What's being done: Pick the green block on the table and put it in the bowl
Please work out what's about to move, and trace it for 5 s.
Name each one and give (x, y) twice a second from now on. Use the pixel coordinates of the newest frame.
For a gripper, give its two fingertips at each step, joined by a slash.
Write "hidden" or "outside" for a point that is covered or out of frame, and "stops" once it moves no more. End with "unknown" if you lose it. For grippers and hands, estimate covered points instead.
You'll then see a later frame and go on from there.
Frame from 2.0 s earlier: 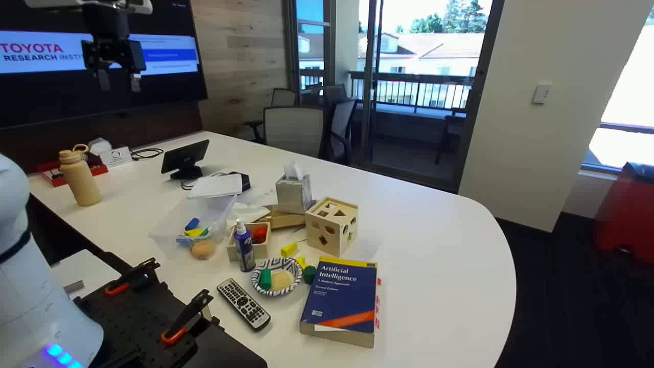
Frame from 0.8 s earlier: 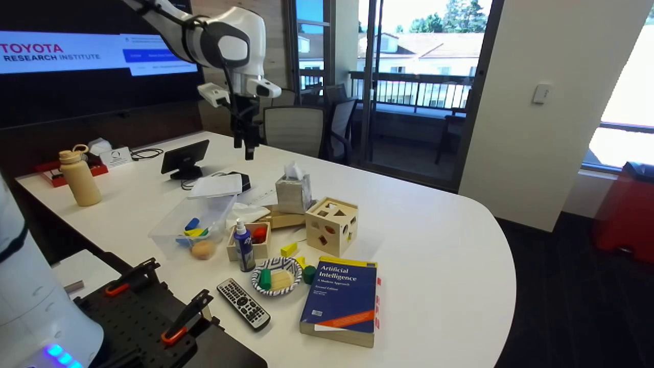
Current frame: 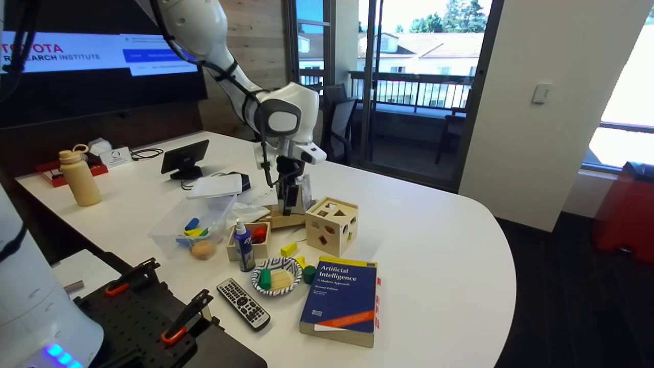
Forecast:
dark green cylinder block: (310, 274) (310, 274) (310, 274) (310, 274) (310, 275) (310, 275) (310, 275) (309, 277) (307, 281) (304, 289) (304, 292)
gripper: (287, 214)/(282, 199) (304, 237)/(300, 221) (314, 248)/(309, 232) (303, 276)/(301, 258) (299, 282)/(297, 267) (304, 281)/(302, 263) (308, 276)/(306, 259) (307, 274)/(307, 267) (306, 270)/(306, 269) (304, 283)/(304, 270) (304, 285)/(304, 266)

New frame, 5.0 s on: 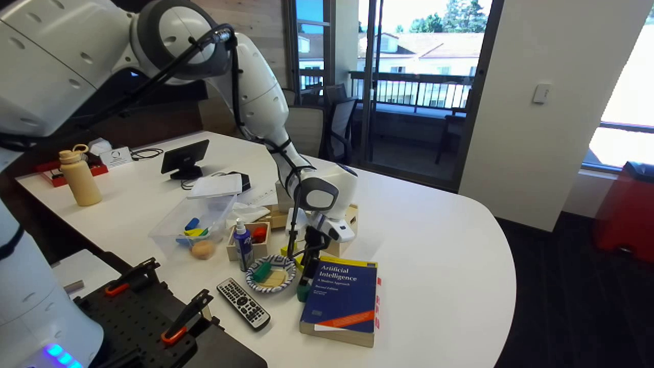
dark green cylinder block: (304, 292) (304, 292) (304, 292) (304, 292) (304, 292) (304, 288) (305, 276) (294, 257) (275, 257) (268, 259) (271, 263)
gripper: (304, 285)/(304, 266) (302, 285)/(303, 267) (300, 291)/(302, 272) (305, 295)/(308, 276) (303, 295)/(306, 285) (303, 292)/(305, 284) (306, 280)/(308, 272) (293, 255)/(295, 248) (271, 253)/(274, 245) (265, 264)/(268, 257) (271, 263)/(274, 256)

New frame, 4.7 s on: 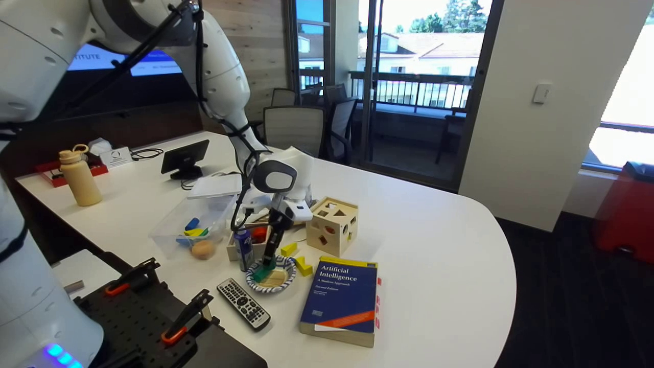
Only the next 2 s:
gripper: (268, 264)/(271, 257) (273, 265)/(276, 258) (279, 267)/(282, 259) (279, 262)/(284, 247) (280, 221)/(285, 207)

